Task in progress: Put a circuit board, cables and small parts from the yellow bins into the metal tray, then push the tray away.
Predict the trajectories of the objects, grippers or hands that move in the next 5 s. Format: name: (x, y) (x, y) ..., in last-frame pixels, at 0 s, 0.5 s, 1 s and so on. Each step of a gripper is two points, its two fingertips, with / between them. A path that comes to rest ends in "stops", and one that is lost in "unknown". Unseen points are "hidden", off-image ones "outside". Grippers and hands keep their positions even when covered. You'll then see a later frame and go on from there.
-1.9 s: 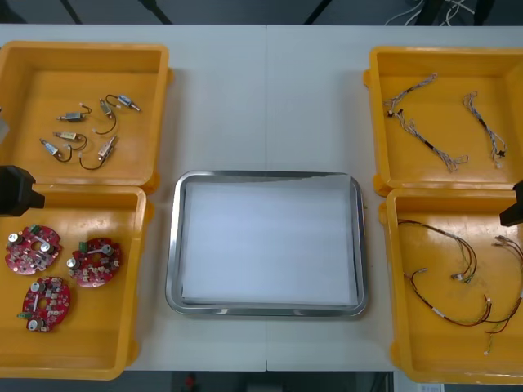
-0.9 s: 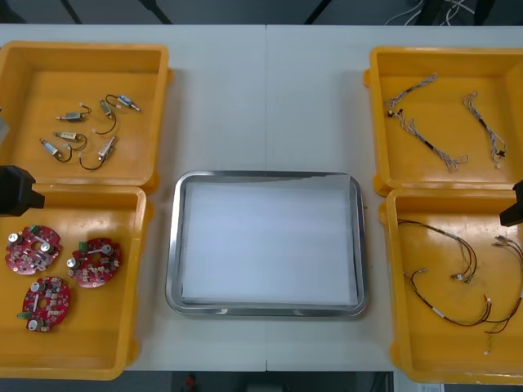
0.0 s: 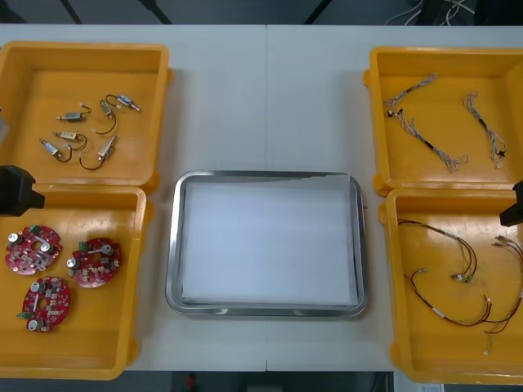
robot's left gripper: (42, 203)/(12, 204) (42, 203)/(12, 204) (42, 203)/(12, 204) (42, 203)/(12, 204) (42, 204)/(12, 204) (43, 215)/(12, 220) (35, 214)/(5, 218) (47, 226)/(20, 222) (51, 234)/(28, 222) (55, 244)/(33, 231) (56, 250)/(36, 237)
robot's right gripper: (501, 223)/outside (501, 223)/outside (501, 223)/outside (501, 223)/outside (503, 235)/outside outside outside (521, 270)/outside (516, 282)/outside (504, 286)/outside (496, 292)/outside

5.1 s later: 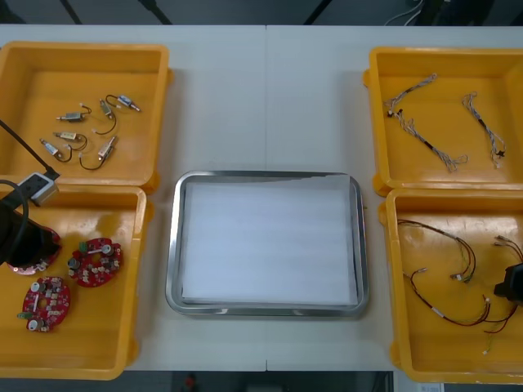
round red circuit board: (33, 250) (33, 250) (33, 250) (33, 250) (33, 250) (33, 250) (34, 247) (39, 235) (25, 231) (6, 229) (22, 227)
red and black cable: (508, 292) (513, 284) (517, 276) (521, 268) (518, 248) (514, 228) (506, 213) (479, 219) (470, 219) (464, 219) (464, 219)
robot's left gripper: (57, 249)/(36, 236) (61, 252)/(41, 239) (59, 253)/(38, 239) (58, 252)/(38, 237) (61, 253)/(41, 239) (60, 257)/(46, 247) (62, 255)/(48, 245) (61, 237)/(55, 233) (50, 239)/(43, 235) (26, 236)/(19, 232) (39, 217)/(33, 211)
robot's right gripper: (496, 291)/outside (509, 296)/(510, 296) outside outside outside outside outside (498, 217)/(499, 217) (480, 217)/(480, 217) stops

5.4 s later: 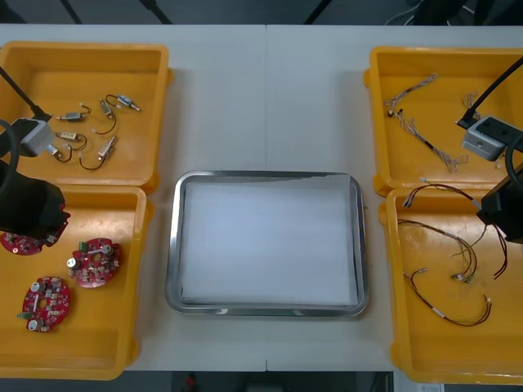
round red circuit board: (34, 225) (76, 236) (131, 242) (189, 248) hidden hidden hidden hidden hidden hidden (215, 273)
robot's left gripper: (60, 221)/(51, 219) (101, 226)/(91, 225) (155, 232)/(145, 234) (206, 238)/(196, 240) (227, 248)/(218, 249) (236, 247)/(228, 249) (237, 255)/(229, 257) (237, 265)/(228, 266) (244, 255)/(218, 259) (239, 257)/(209, 260) (187, 196)/(154, 204)

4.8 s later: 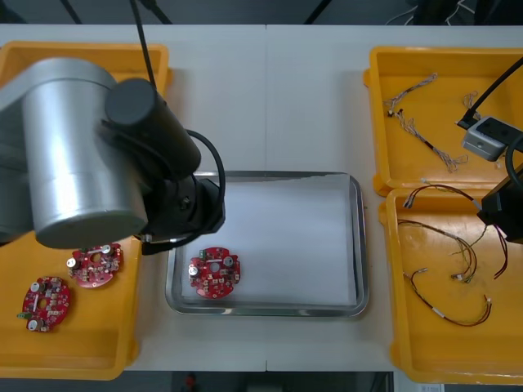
red and black cable: (464, 219) (455, 218) (419, 224) (357, 243) (311, 268) (301, 277) (298, 282) (297, 272) stops
robot's left gripper: (213, 222)/(181, 228) (154, 162)/(123, 174) (103, 122)/(76, 142) (56, 102)/(33, 124) (35, 100)/(12, 121) (25, 100)/(0, 119) (22, 99)/outside (26, 99)/(2, 116) (34, 115)/(11, 131) (54, 134)/(31, 147) (62, 139)/(41, 153)
robot's right gripper: (481, 217)/(481, 217) (479, 218)/(479, 218) (433, 222)/(434, 221) (362, 235)/(362, 234) (312, 256)/(312, 256) (306, 274)/(306, 274) (300, 269)/(300, 268) (298, 278)/(299, 250) (313, 257)/(319, 229) (350, 219)/(369, 198) (399, 183)/(423, 171)

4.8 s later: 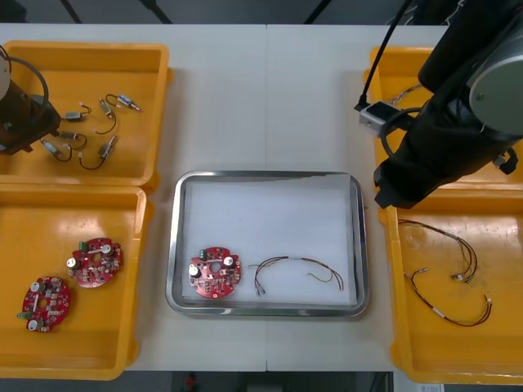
small silver solenoid with wire: (54, 150) (54, 150) (54, 150) (53, 150) (51, 150) (50, 148) (53, 136) (55, 132) (54, 135) (52, 140) (53, 144)
small silver solenoid with wire: (70, 138) (68, 139) (65, 139) (64, 138) (64, 139) (64, 138) (66, 130) (68, 128) (67, 129) stops
robot's left gripper: (58, 136)/(35, 149) (65, 142)/(45, 157) (59, 145)/(39, 160) (59, 146)/(38, 161) (67, 151)/(49, 164) (61, 153)/(54, 159) (62, 137)/(55, 142) (67, 135)/(59, 139) (66, 138)/(58, 143) (63, 144)/(55, 149) (68, 141)/(49, 152)
robot's right gripper: (380, 202)/(402, 187) (423, 166)/(450, 158) (459, 157)/(486, 153) (477, 141)/(503, 137) (491, 117)/(518, 113) (496, 109)/(521, 103) (481, 110)/(506, 102) (477, 116)/(501, 115) (472, 113)/(495, 112) (473, 128)/(496, 126) (473, 130)/(496, 129)

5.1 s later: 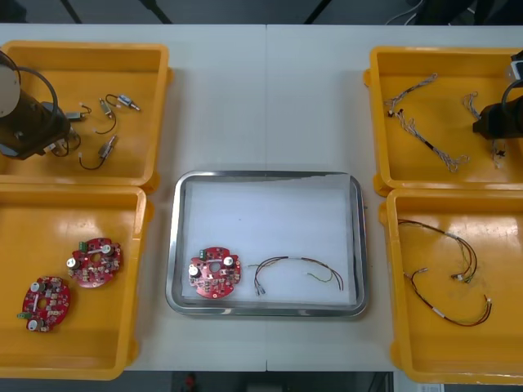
grey twisted cable: (486, 129) (486, 129) (485, 130) (485, 122) (503, 117) (504, 109) (496, 105) (481, 127) (462, 134) (445, 131) (445, 131)
small silver solenoid with wire: (53, 145) (53, 145) (53, 145) (52, 146) (45, 149) (43, 149) (40, 151) (30, 137) (38, 126) (86, 125) (118, 140)
robot's left gripper: (68, 140)/(48, 152) (60, 134)/(40, 148) (58, 134)/(38, 148) (59, 145)/(37, 156) (51, 149)/(40, 155) (49, 149)/(43, 152) (45, 152)/(40, 155) (36, 138)/(30, 141) (46, 126)/(39, 128) (93, 123)/(85, 125) (146, 151)/(139, 154)
robot's right gripper: (472, 130)/(495, 129) (473, 129)/(486, 128) (477, 128)/(478, 128) (481, 118)/(482, 118) (499, 113)/(499, 113) (501, 108)/(501, 108) (495, 102)/(495, 102) (472, 122)/(473, 121) (454, 130)/(455, 130) (443, 126)/(443, 126) (444, 127)/(444, 126)

